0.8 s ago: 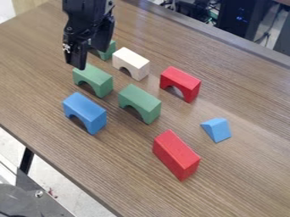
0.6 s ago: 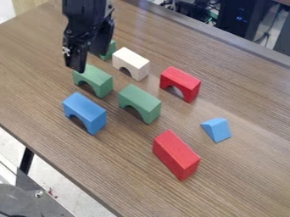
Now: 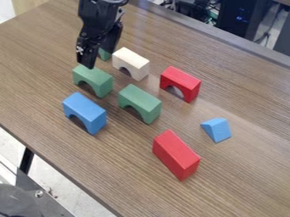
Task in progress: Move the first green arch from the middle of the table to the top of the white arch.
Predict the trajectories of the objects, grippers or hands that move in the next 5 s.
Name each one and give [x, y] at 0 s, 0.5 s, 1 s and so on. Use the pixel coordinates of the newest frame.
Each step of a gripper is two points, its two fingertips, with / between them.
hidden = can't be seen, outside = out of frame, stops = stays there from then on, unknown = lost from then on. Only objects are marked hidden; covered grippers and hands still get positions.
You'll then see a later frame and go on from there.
green arch block: [93, 80] [93, 80] [93, 79] [93, 77] [95, 70] [104, 55] [132, 54] [143, 49] [140, 46] [137, 44] [135, 44]
black gripper: [89, 68]/[109, 53] [82, 78]/[106, 63] [82, 84]/[104, 69] [90, 82]/[104, 69] [91, 75]/[105, 63] [101, 60]/[116, 49] [129, 58]/[143, 48] [140, 52]/[153, 43] [138, 50]/[150, 40] [135, 48]/[147, 39] [133, 47]/[146, 38]

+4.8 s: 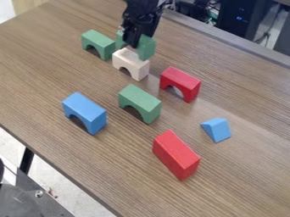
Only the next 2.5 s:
green arch block: [135, 43] [135, 44] [135, 45] [134, 48] [131, 51] [128, 53]
white arch block: [131, 63] [131, 63] [131, 63] [130, 65] [129, 66] [127, 68]
black gripper: [133, 47]/[145, 38] [134, 48]/[146, 39] [134, 49]/[146, 39] [131, 52]/[145, 42] [126, 55]/[143, 45] [122, 58]/[141, 47]

